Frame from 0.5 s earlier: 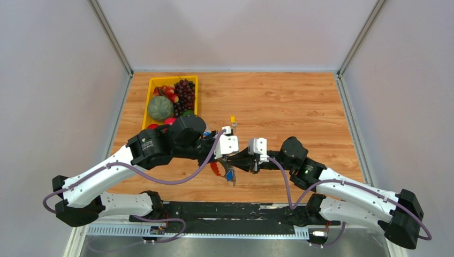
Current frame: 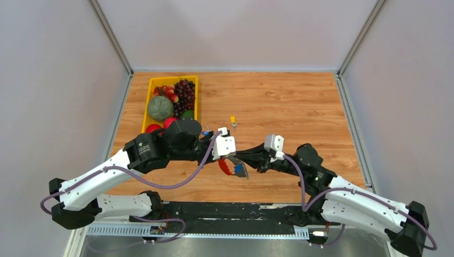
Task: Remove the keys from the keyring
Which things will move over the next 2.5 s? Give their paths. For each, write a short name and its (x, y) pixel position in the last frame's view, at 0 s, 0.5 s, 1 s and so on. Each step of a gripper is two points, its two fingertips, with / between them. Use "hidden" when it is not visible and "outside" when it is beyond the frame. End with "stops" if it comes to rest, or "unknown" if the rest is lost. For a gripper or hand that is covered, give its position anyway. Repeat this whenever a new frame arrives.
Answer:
red-handled keyring with blue key: (233, 167) (244, 156) (253, 150) (253, 154) (260, 145) (264, 147)
robot's left gripper: (225, 154)/(225, 154) (229, 160)/(229, 160) (219, 134)/(223, 137) (199, 119)/(218, 126) (194, 119)/(214, 125) (176, 117)/(199, 116)
robot's right gripper: (234, 153)/(234, 153) (248, 140)/(248, 140) (266, 135)/(266, 135) (254, 138)/(254, 138) (259, 126)/(274, 125) (274, 101)/(294, 106)

